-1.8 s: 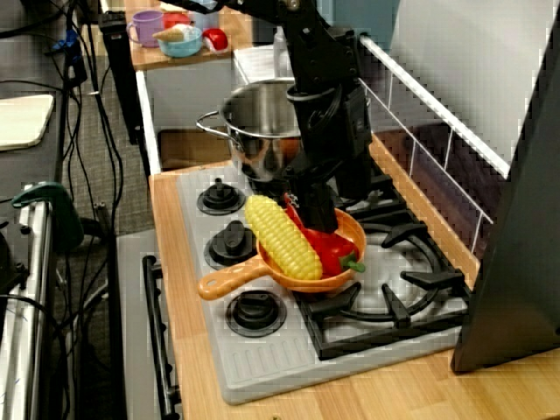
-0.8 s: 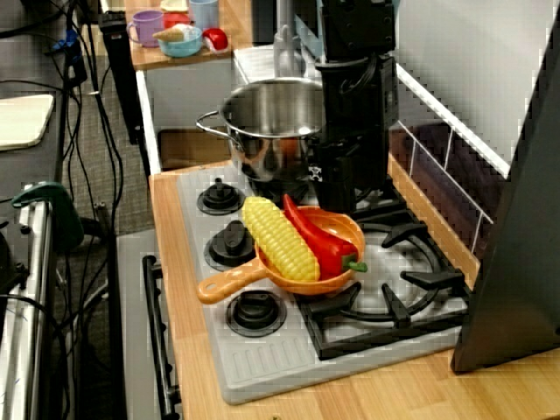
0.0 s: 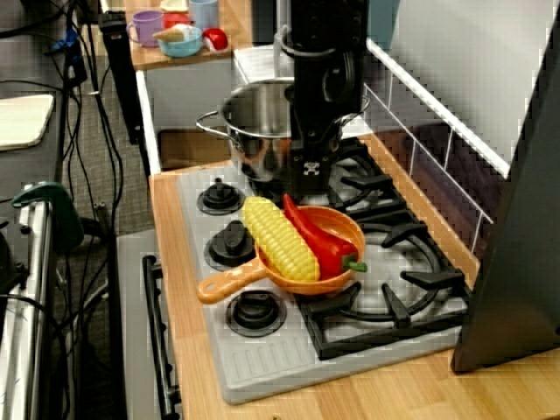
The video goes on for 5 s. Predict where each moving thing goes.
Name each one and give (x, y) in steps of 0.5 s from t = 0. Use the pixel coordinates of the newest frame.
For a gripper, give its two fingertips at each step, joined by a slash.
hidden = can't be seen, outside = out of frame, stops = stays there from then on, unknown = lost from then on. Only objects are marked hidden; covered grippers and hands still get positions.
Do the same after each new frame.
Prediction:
black robot gripper: (311, 192)/(324, 159) (293, 200)/(298, 165) (255, 199)/(260, 166) (245, 223)/(248, 188) (235, 246)/(236, 210) (241, 281)/(243, 241) (249, 302)/(247, 255) (243, 315)/(248, 258) (242, 312)/(246, 256) (238, 316)/(243, 258) (235, 316)/(241, 258)

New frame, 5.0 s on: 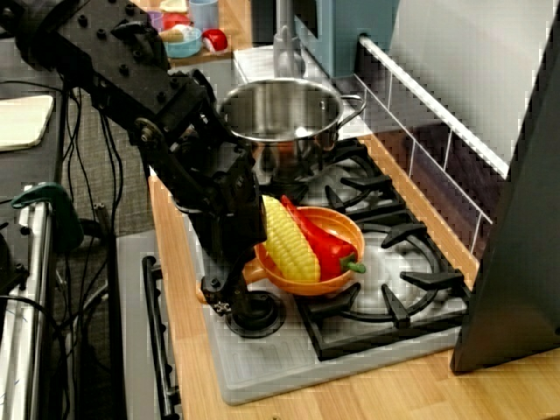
black robot gripper: (235, 316)/(241, 258) (233, 308)/(240, 257) (235, 303)/(240, 259) (241, 301)/(243, 265) (245, 306)/(247, 271) (249, 313)/(251, 278) (249, 314)/(251, 279) (244, 307)/(247, 273) (240, 300)/(243, 266) (235, 283)/(240, 256) (235, 284)/(239, 254)

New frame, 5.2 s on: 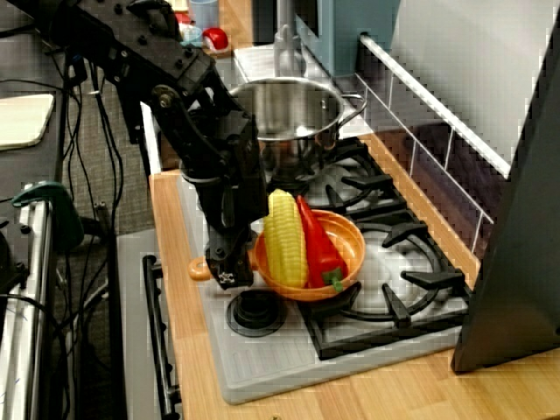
orange frying pan: (294, 257) (294, 257) (294, 257) (294, 257) (296, 257) (300, 256) (309, 248) (324, 234) (346, 228) (351, 238) (352, 243)
yellow toy corn cob: (285, 239) (285, 239) (285, 239) (285, 239) (287, 239) (292, 238) (301, 229) (316, 214) (336, 208) (342, 219) (343, 225)
red toy chili pepper: (321, 250) (321, 250) (321, 250) (321, 250) (323, 250) (328, 249) (338, 241) (354, 225) (376, 220) (380, 230) (381, 236)
black robot gripper: (235, 286)/(240, 255) (234, 289)/(239, 256) (235, 292)/(240, 257) (236, 294)/(240, 259) (239, 289)/(243, 260) (243, 282)/(246, 257) (250, 271)/(253, 247) (265, 256)/(268, 232) (289, 252)/(291, 228) (296, 265)/(297, 241) (297, 270)/(298, 246)

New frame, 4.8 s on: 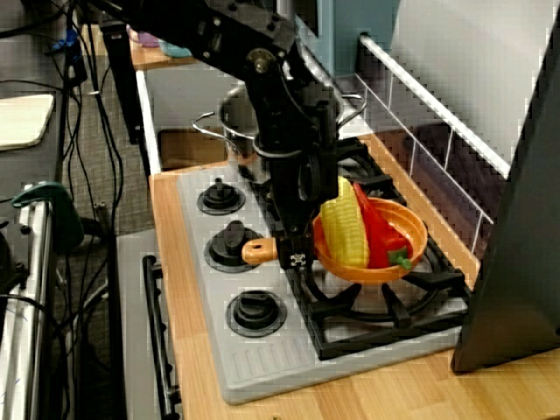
orange frying pan: (353, 241) (351, 246) (350, 257) stops
yellow toy corn cob: (343, 223) (342, 227) (343, 238) stops
red toy chili pepper: (382, 234) (379, 239) (379, 249) stops
black robot gripper: (297, 269)/(299, 245) (295, 272)/(297, 249) (295, 282)/(297, 258) (291, 279)/(294, 252) (287, 277)/(292, 246) (283, 270)/(291, 237) (282, 245)/(295, 210) (270, 234)/(299, 199) (272, 215)/(317, 188) (268, 178)/(323, 160) (262, 163)/(320, 149)

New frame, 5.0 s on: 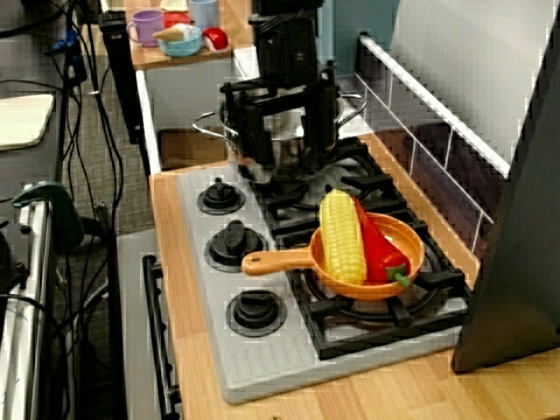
steel pot with two handles: (280, 131) (280, 131) (280, 131) (280, 131) (280, 131) (279, 132) (277, 134) (284, 135) (290, 140) (293, 146) (294, 147)
black robot gripper: (262, 163)/(320, 149) (258, 141)/(315, 126) (256, 114)/(309, 99) (260, 122)/(312, 106) (264, 130)/(315, 113) (273, 138)/(314, 126) (284, 147)/(311, 142) (300, 148)/(317, 144) (302, 153)/(320, 150) (298, 157)/(321, 153) (294, 156)/(326, 151)

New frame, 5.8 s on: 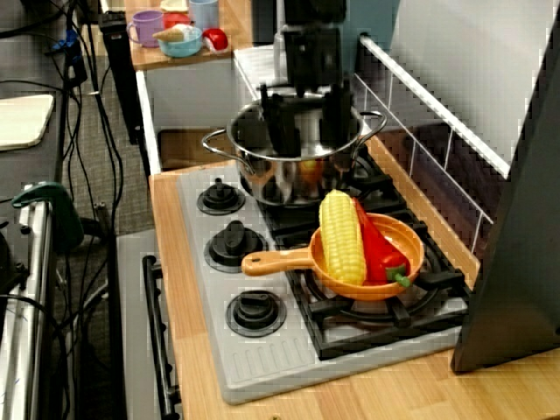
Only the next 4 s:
black robot gripper: (288, 155)/(334, 147) (289, 138)/(337, 127) (295, 140)/(350, 126) (304, 164)/(362, 147) (307, 190)/(367, 170) (305, 217)/(365, 195) (309, 226)/(368, 203) (313, 238)/(369, 216) (313, 243)/(370, 220)

